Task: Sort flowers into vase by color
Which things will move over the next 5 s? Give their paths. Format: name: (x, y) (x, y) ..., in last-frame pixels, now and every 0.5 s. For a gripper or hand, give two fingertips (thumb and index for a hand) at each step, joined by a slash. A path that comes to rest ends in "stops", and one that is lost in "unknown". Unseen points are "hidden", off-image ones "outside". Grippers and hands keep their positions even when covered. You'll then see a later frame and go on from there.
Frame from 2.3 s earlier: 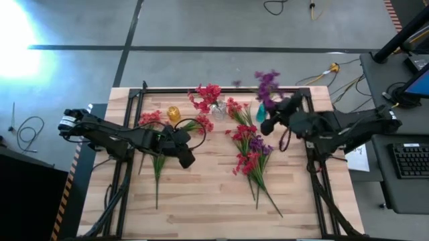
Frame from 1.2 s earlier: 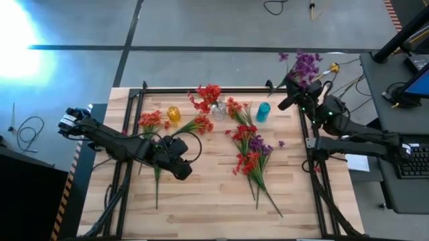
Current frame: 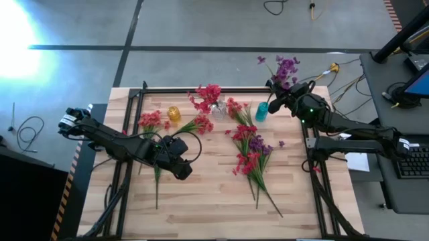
purple flower bunch: (282, 74) (278, 87) (277, 89) stops
purple flower bunch: (160, 162) (160, 162) (160, 162) (160, 162) (160, 162) (160, 162) (160, 162) (160, 162) (160, 162) (162, 163) (171, 166)
robot's left gripper: (185, 151)/(192, 161) (179, 158)/(186, 166) (167, 169)/(176, 176) (160, 173)/(170, 178) (155, 178)/(166, 183) (155, 175)/(166, 178) (153, 163)/(164, 166) (153, 169)/(164, 173) (154, 170)/(161, 172) (159, 173)/(160, 173) (163, 176)/(163, 176)
robot's right gripper: (273, 85)/(275, 84) (270, 92)/(277, 88) (269, 98)/(280, 92) (271, 103)/(283, 95) (274, 114)/(285, 107) (271, 120)/(281, 114) (270, 122)/(280, 115) (270, 122)/(280, 115) (270, 122)/(280, 115) (271, 122)/(281, 115) (274, 127)/(283, 120)

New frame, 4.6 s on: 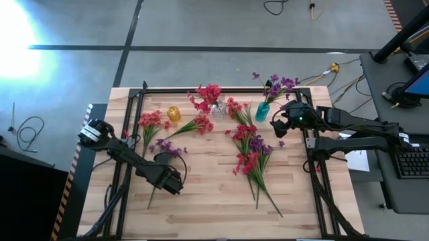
purple flower bunch: (163, 163) (174, 167) (210, 167) (227, 166) (231, 163) (233, 159) (237, 153) (244, 143) (251, 133) (268, 93) (272, 82)
robot's left gripper: (158, 173)/(159, 173) (167, 176)/(167, 176) (207, 174)/(207, 174) (223, 163)/(223, 163) (228, 163)/(228, 163) (232, 158)/(232, 158) (231, 154)/(231, 154) (230, 150)/(232, 158) (221, 148)/(224, 160) (206, 144)/(209, 155) (199, 138)/(204, 148)
robot's right gripper: (271, 122)/(281, 115) (274, 130)/(283, 122) (267, 147)/(270, 135) (250, 162)/(249, 145) (236, 162)/(236, 144) (229, 166)/(229, 148) (227, 161)/(227, 152) (227, 156)/(227, 155) (244, 130)/(244, 129) (262, 93)/(262, 92) (268, 84)/(268, 84)

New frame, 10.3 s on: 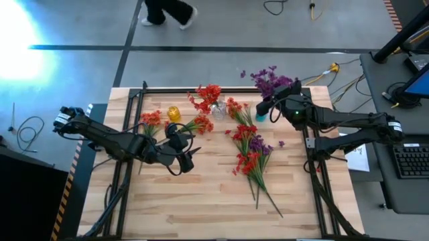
purple flower bunch: (266, 86) (264, 90) (261, 92) (261, 93) (261, 95) (261, 94) (262, 93) stops
human hand: outside outside (91, 18)/(98, 23) (79, 42)/(86, 46) (73, 78)/(79, 81) (60, 116)/(66, 120) (46, 156)/(54, 159) (51, 179)/(58, 181) outside outside outside
robot's right gripper: (262, 88)/(270, 83) (261, 91)/(267, 87) (257, 95)/(261, 91) (258, 95)/(266, 90) (261, 100)/(269, 94) (265, 97)/(266, 96) (267, 95)/(267, 95) (268, 95)/(268, 95) (269, 95)/(269, 95) (270, 96)/(270, 96) (267, 98)/(267, 98)

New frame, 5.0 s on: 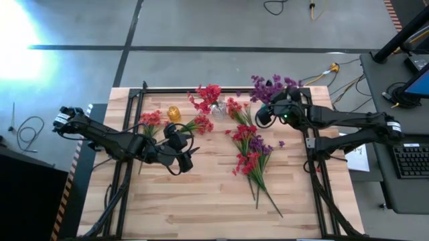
red flower bunch: (192, 127) (192, 127) (192, 127) (192, 127) (192, 127) (192, 127) (192, 127) (192, 127) (192, 127) (192, 129) (195, 142)
robot's left gripper: (194, 137)/(199, 147) (194, 137)/(199, 147) (194, 137)/(199, 147) (191, 142)/(196, 152) (178, 147)/(183, 156) (178, 141)/(181, 152) (178, 133)/(182, 141) (173, 130)/(177, 137) (173, 130)/(177, 137) (174, 136)/(177, 140) (179, 156)/(179, 157)
robot's right gripper: (267, 98)/(267, 98) (267, 98)/(267, 98) (265, 100)/(272, 94) (265, 103)/(274, 95) (265, 107)/(273, 98) (264, 113)/(271, 103) (264, 115)/(271, 105) stops

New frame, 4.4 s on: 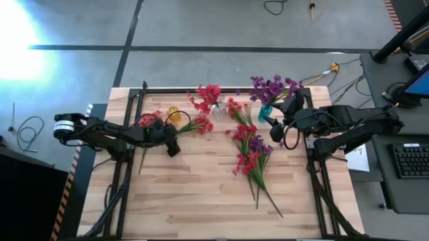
red flower bunch: (192, 127) (195, 139) (198, 152) (198, 152) (198, 152) (199, 152) (200, 150) (200, 139) (187, 118) (171, 89) (169, 77)
robot's left gripper: (174, 133)/(177, 139) (179, 151)/(179, 152) (180, 169)/(181, 172) (185, 157)/(189, 166) (188, 158)/(192, 168) (188, 159)/(190, 162) (188, 158)/(188, 158) (198, 151)/(198, 151) (185, 116)/(185, 116) (170, 92)/(170, 92) (173, 86)/(173, 86)

